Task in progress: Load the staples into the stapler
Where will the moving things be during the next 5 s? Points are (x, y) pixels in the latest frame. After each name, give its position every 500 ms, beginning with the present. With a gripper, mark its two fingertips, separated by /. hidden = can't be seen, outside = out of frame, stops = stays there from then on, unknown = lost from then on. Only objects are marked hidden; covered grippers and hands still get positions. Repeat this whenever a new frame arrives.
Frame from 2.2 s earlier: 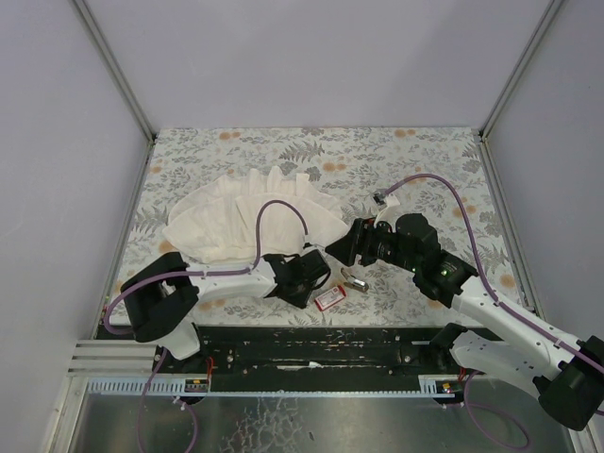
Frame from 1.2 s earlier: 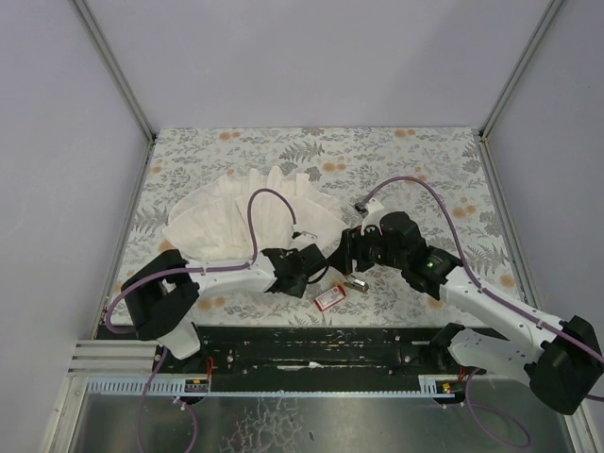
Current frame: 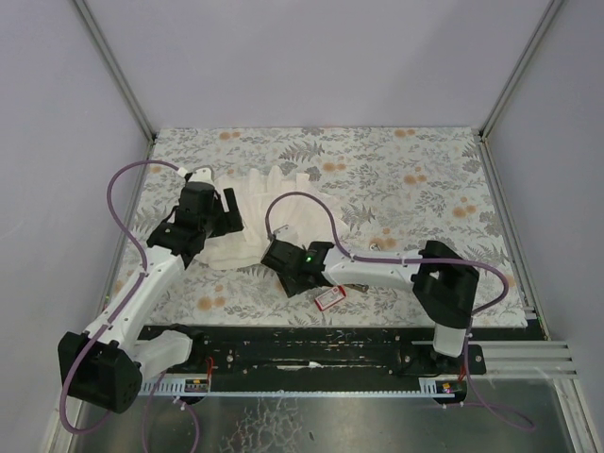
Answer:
small metal stapler: (354, 280) (354, 280) (354, 280) (354, 280) (354, 280) (354, 280) (354, 280) (354, 280) (347, 279) (336, 277) (331, 275)
robot's left gripper: (213, 222)/(240, 217) (215, 222)/(241, 218) (215, 222)/(241, 218) (215, 222)/(240, 218) (229, 228)/(251, 224) (307, 255)/(328, 258) (331, 262)/(350, 265) (342, 269)/(352, 271) (345, 269)/(348, 270) (329, 259)/(332, 261) (327, 259)/(329, 261)
robot's right gripper: (292, 288)/(305, 281) (293, 290)/(302, 285) (295, 289)/(302, 286) (296, 289)/(300, 287) (303, 267)/(306, 265) (363, 244)/(367, 244) (373, 249)/(377, 249) (374, 249)/(377, 249) (371, 256)/(380, 256) (371, 269)/(381, 269) (377, 284)/(391, 284)

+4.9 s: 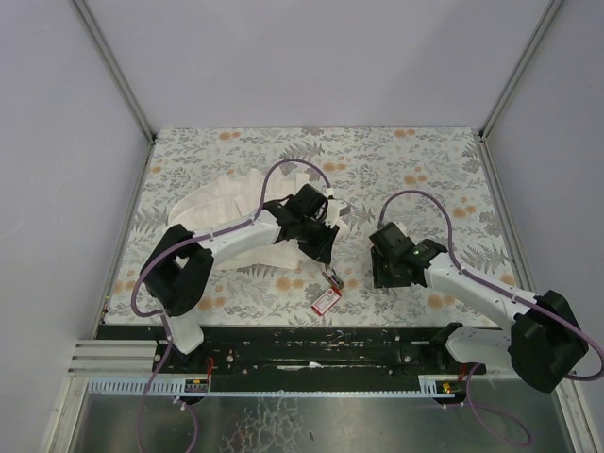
robot's left gripper: (327, 259)/(330, 261) (321, 254)/(333, 264) (311, 236)/(329, 248) (308, 231)/(329, 241) (313, 245)/(329, 247) (323, 248)/(328, 250) (324, 248)/(326, 249) (325, 247)/(325, 247) (325, 248)/(325, 248) (323, 258)/(323, 258) (301, 299)/(303, 299)
robot's right gripper: (376, 283)/(390, 283) (379, 289)/(392, 288) (380, 289)/(388, 289) (380, 287)/(385, 287) (357, 271)/(360, 271) (324, 242)/(326, 242) (321, 237)/(322, 237) (320, 239)/(321, 239) (320, 240)/(321, 240) (323, 241)/(329, 238) (332, 248)/(345, 244)

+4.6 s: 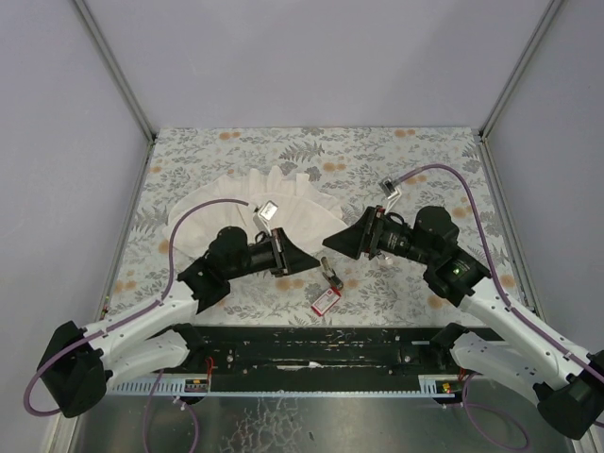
robot's left gripper: (319, 263)/(320, 263) (296, 302)/(299, 302) (296, 302)/(299, 302) (299, 303)/(308, 304) (288, 288)/(306, 288) (223, 218)/(250, 209) (214, 218)/(242, 211) (212, 218)/(240, 210) (211, 218)/(238, 210) (214, 220)/(242, 212) (221, 220)/(247, 213)
robot's right gripper: (324, 241)/(333, 238) (333, 251)/(347, 246) (336, 255)/(350, 249) (336, 255)/(353, 248) (333, 267)/(349, 263) (301, 291)/(318, 284) (296, 299)/(307, 293) (298, 296)/(303, 294) (297, 291)/(301, 289) (321, 273)/(325, 271) (337, 271)/(340, 269)

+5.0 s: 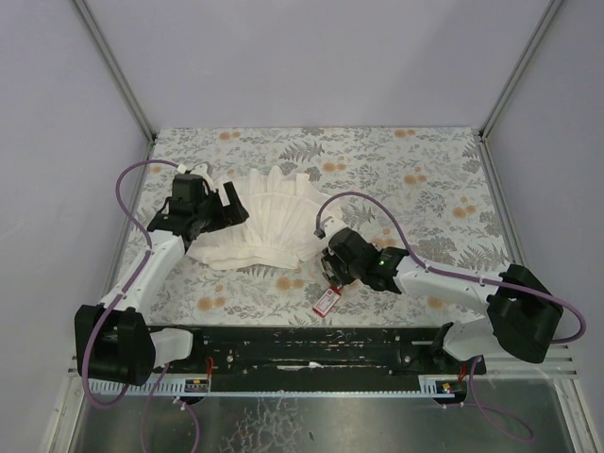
robot's left gripper: (221, 220)/(247, 213) (222, 221)/(248, 214) (223, 221)/(249, 214) (223, 221)/(249, 214) (223, 221)/(249, 214) (223, 221)/(249, 214) (224, 221)/(249, 215) (224, 221)/(250, 215) (239, 228)/(261, 223) (284, 260)/(296, 258) (309, 258)/(312, 263)
robot's right gripper: (336, 271)/(339, 269) (331, 274)/(334, 271) (331, 275)/(334, 273) (332, 276)/(335, 274) (331, 277)/(333, 274) (331, 277)/(334, 275) (334, 274)/(336, 272) (332, 277)/(335, 275) (315, 283)/(317, 282) (309, 256)/(311, 255) (305, 251)/(307, 250)

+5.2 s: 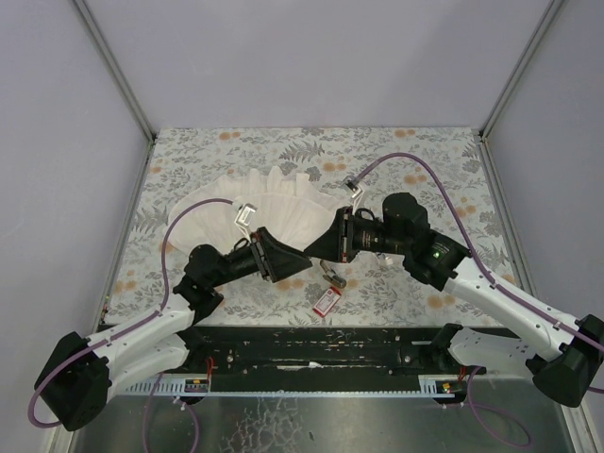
robot's left gripper: (311, 257)/(313, 262) (312, 255)/(312, 258) (311, 257)/(311, 257) (305, 258)/(314, 258) (309, 260)/(323, 263) (316, 263)/(326, 267) (327, 264)/(330, 266) (333, 262)/(335, 265) stops
robot's right gripper: (305, 251)/(307, 250) (306, 251)/(307, 250) (308, 249)/(309, 248) (326, 251)/(328, 249) (345, 276)/(348, 274) (343, 276)/(346, 274) (344, 277)/(347, 275) (346, 279)/(348, 277) (344, 283)/(346, 281) stops

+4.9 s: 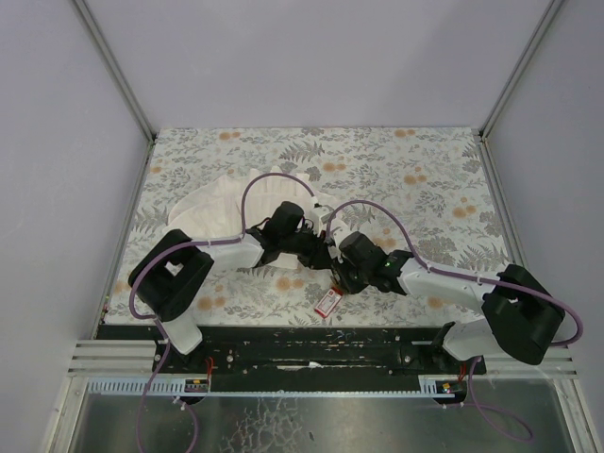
robot's right gripper: (343, 285)/(345, 283) (343, 285)/(346, 283) (343, 285)/(346, 283) (343, 286)/(346, 284) (343, 286)/(345, 284) (342, 286)/(345, 284) (339, 288)/(346, 283) (339, 290)/(350, 283) (337, 280)/(354, 272) (345, 276)/(364, 275) (336, 277)/(350, 280)

